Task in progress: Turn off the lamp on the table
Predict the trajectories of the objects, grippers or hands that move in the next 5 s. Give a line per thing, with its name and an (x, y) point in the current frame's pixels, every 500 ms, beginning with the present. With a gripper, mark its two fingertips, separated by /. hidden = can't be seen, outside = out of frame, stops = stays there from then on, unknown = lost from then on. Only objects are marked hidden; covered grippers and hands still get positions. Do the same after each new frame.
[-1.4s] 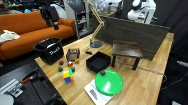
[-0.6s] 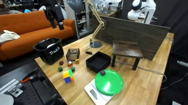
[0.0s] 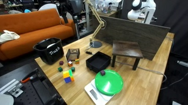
gripper: (76, 23)/(67, 23) (77, 23)/(68, 23) (77, 22)/(68, 22) (82, 25)/(72, 25) (86, 29)/(76, 28) (86, 28)/(76, 28) (88, 28)/(78, 27) (89, 32)/(80, 31) (89, 32)/(80, 30) (89, 32)/(80, 31) (92, 36)/(84, 34)

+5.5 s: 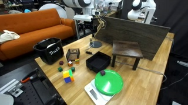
gripper: (93, 37)/(85, 35) (91, 40)/(87, 38) (88, 43)/(88, 43) (88, 45)/(88, 45) (88, 47)/(88, 47) (88, 50)/(88, 50) (89, 49)/(89, 49) (89, 49)/(89, 49) (89, 49)/(89, 49) (89, 51)/(89, 51) (91, 52)/(91, 52)

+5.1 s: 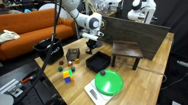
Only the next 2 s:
gripper: (91, 52)/(91, 52) (94, 49)/(93, 49) (95, 46)/(94, 46) (92, 45)/(92, 45) (86, 44)/(85, 44)

